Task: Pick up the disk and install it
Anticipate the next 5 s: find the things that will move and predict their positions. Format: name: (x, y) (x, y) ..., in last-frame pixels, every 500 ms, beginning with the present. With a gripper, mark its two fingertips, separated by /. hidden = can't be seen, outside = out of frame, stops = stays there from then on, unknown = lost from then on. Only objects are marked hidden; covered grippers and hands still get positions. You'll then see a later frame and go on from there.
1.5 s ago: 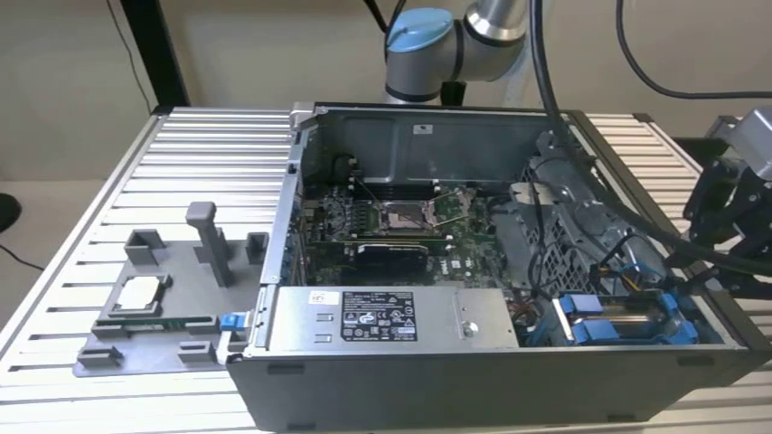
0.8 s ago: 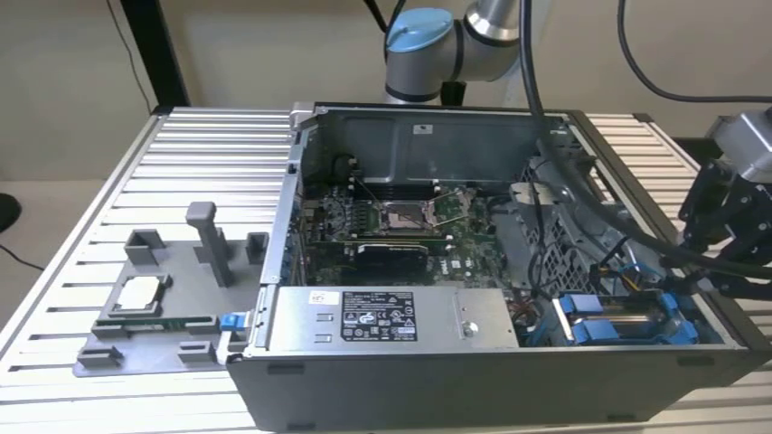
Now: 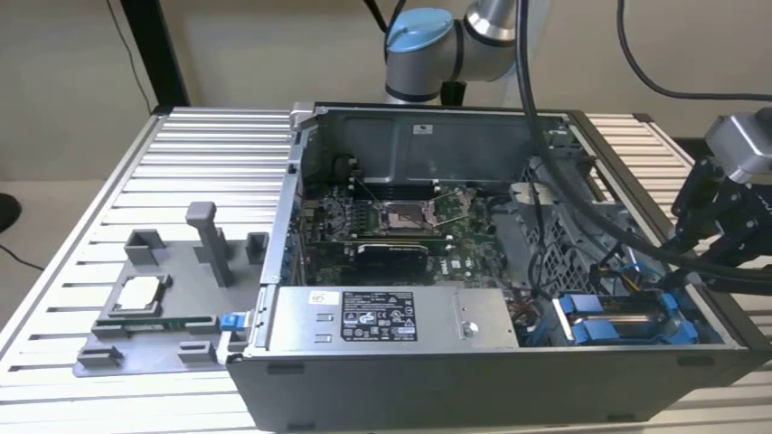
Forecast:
black drive cable: (618, 250) (618, 250) (618, 250) (616, 250) (615, 250) (614, 251) (610, 249) (604, 245) (598, 240) stops
gripper: (661, 224)/(698, 303) (662, 224)/(698, 303) (664, 226)/(700, 306) (663, 228)/(699, 308) (662, 229)/(698, 309) (668, 273)/(668, 273) (664, 271)/(664, 271) (646, 270)/(646, 270) (627, 267)/(627, 267) (627, 267)/(627, 267) (615, 269)/(615, 269)

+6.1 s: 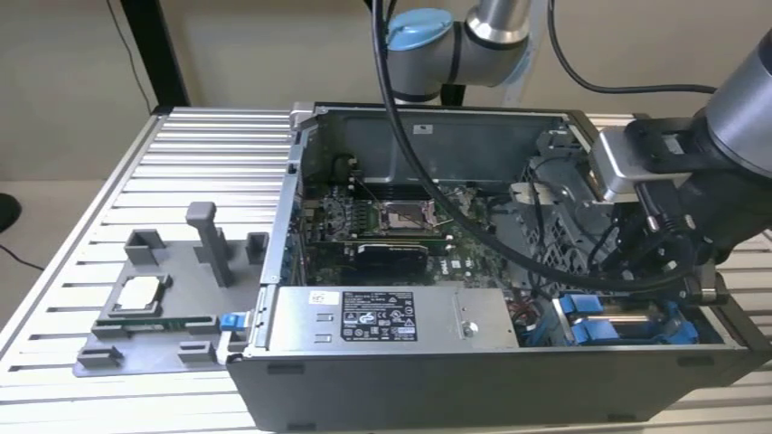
gripper: (615, 270)/(615, 270) (617, 269)/(617, 269) (621, 246)/(631, 271) (629, 212)/(664, 296) (647, 211)/(683, 294) (652, 213)/(690, 298) (652, 217)/(689, 301) (651, 219)/(687, 303) (649, 222)/(684, 305) (648, 222)/(682, 306) (654, 267)/(654, 267)

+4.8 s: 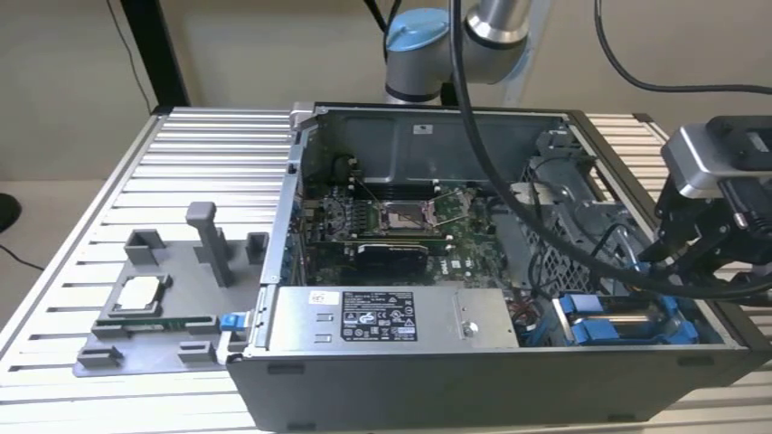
black drive cable: (613, 237) (613, 237) (608, 237) (601, 237) (599, 239) (598, 242) (596, 244) (595, 246) stops
gripper: (648, 223)/(681, 306) (654, 267)/(654, 267) (652, 264)/(652, 264) (635, 267)/(635, 267) (622, 271)/(622, 271) (628, 272)/(628, 272) (624, 277)/(624, 277) (621, 280)/(621, 280) stops

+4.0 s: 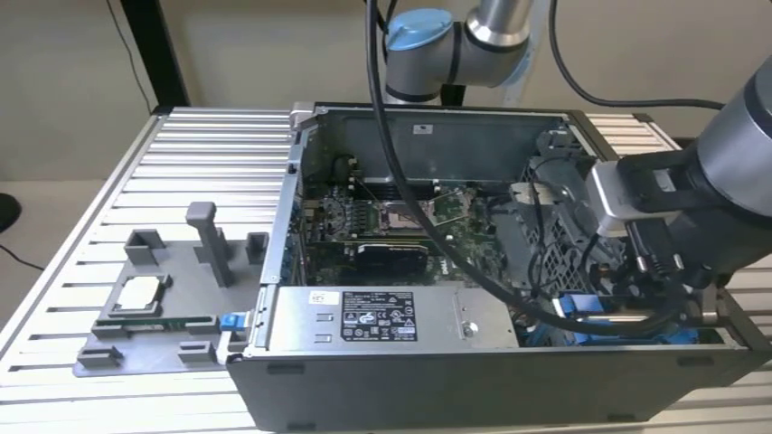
gripper: (624, 282)/(624, 282) (623, 284)/(623, 284) (620, 284)/(620, 284) (621, 285)/(621, 285) (621, 286)/(621, 286) (622, 288)/(622, 288) (622, 290)/(622, 290) (620, 293)/(620, 293) (619, 299)/(619, 299) stops

